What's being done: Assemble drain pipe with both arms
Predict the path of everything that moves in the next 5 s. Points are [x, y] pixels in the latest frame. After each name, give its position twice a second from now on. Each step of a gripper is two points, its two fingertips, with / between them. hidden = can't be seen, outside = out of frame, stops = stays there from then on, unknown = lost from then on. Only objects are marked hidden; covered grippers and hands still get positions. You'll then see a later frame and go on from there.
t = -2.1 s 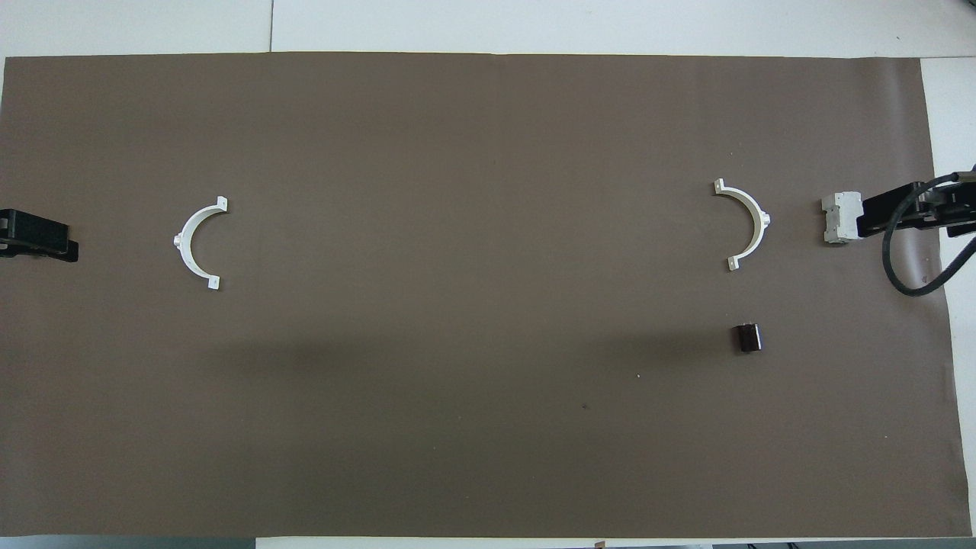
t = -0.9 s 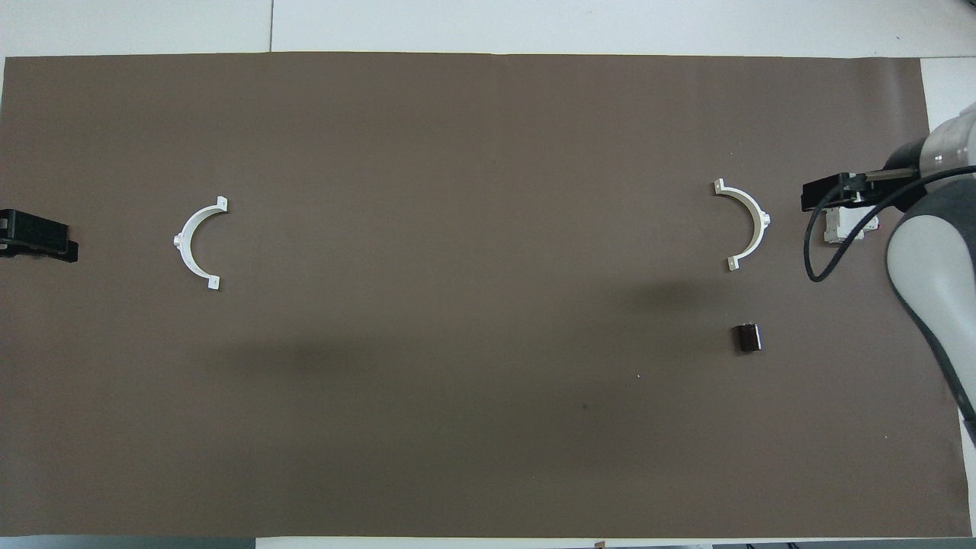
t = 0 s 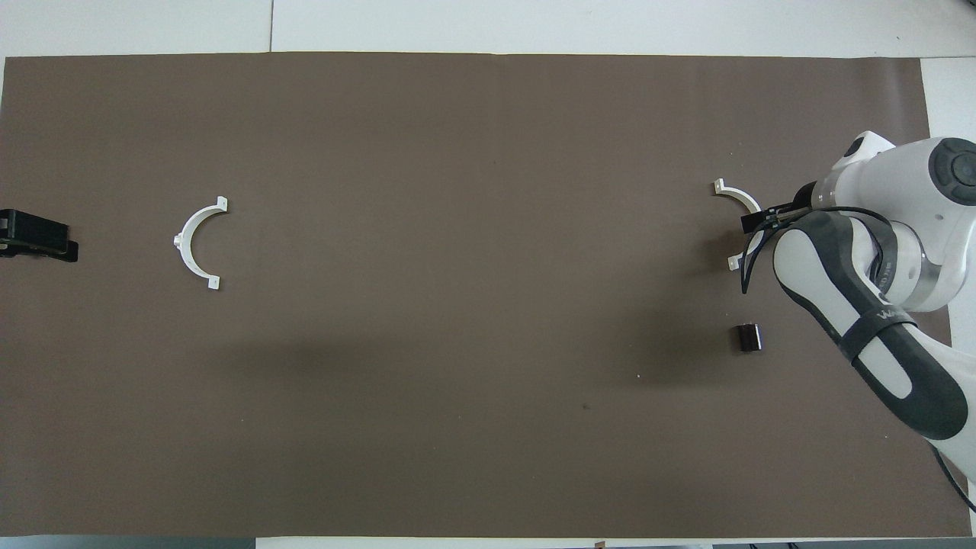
white half-ring pipe clamp: [743, 224] [742, 224] [738, 224] [675, 210] [541, 228] [508, 239] [509, 247] stops
white half-ring pipe clamp: [200, 242] [200, 242] [200, 242] [200, 242] [200, 242] [200, 242] [200, 242] [200, 242] [199, 240] [241, 227] [324, 222]
robot's left gripper: [66, 251]/outside [67, 251]/outside [79, 247]/outside [118, 244]/[46, 251] [155, 234]/[93, 241] [183, 237]/[126, 241] [192, 241]/[140, 241] [200, 236]/[163, 236] [187, 236]/[175, 236] [223, 225]/[209, 226] [309, 224]/[296, 225]
robot's right gripper: [802, 212]/[753, 222] [772, 213]/[741, 221] [762, 215]/[751, 217] [687, 192]/[675, 194] [542, 227]/[531, 228] [530, 238]/[519, 238] [534, 243]/[523, 243] [555, 217]/[507, 218] [785, 190]/[704, 187] [876, 234]/[789, 234] [878, 238]/[793, 238]

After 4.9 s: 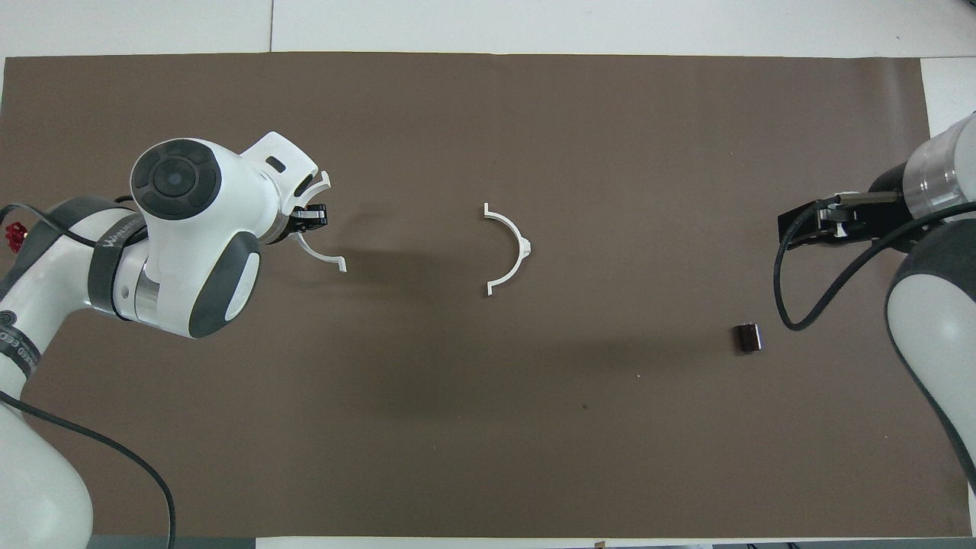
white half-ring pipe clamp: [316, 223] [367, 217] [408, 227] [431, 233] [451, 236] [458, 240] [465, 247] stops
robot's left gripper: [301, 223]/[287, 224] [354, 218]/[341, 220] [393, 229]/[381, 230] [425, 236]/[413, 237] [437, 232]/[424, 232] [441, 235]/[429, 235] [450, 246]/[438, 245] [453, 245]/[441, 245] [456, 245]/[439, 245] [467, 240]/[414, 239] [337, 213]/[276, 226]
robot's right gripper: [876, 239]/[790, 239] [891, 233]/[806, 232] [902, 232]/[818, 233] [914, 229]/[830, 231] [923, 230]/[839, 230] [925, 229]/[840, 229] [925, 229]/[840, 229] [925, 229]/[840, 229] [925, 229]/[840, 229] [925, 229]/[841, 229] [936, 234]/[849, 234]

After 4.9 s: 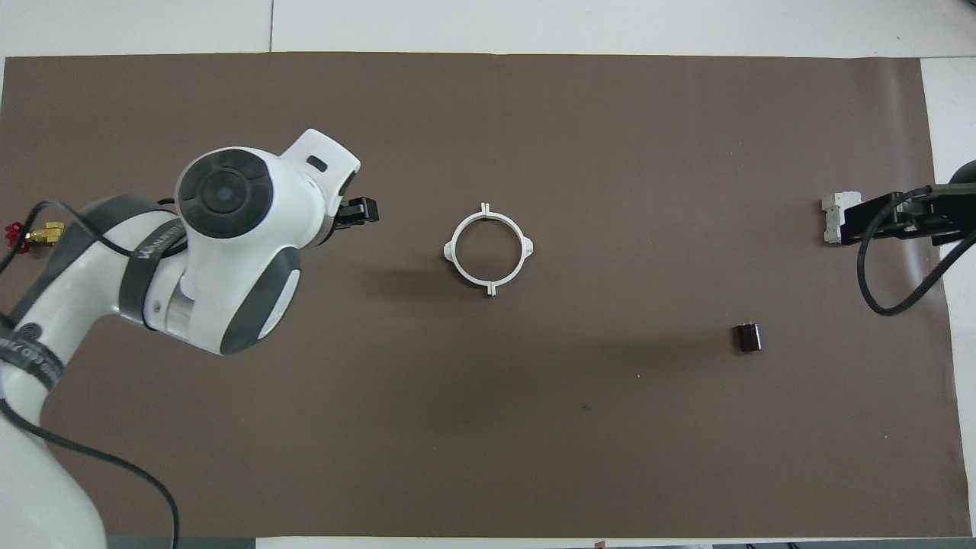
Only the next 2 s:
robot's left gripper: [363, 216]/[303, 227] [229, 214]/[163, 226] [114, 227]/[38, 239] [57, 234]/outside [66, 235]/outside

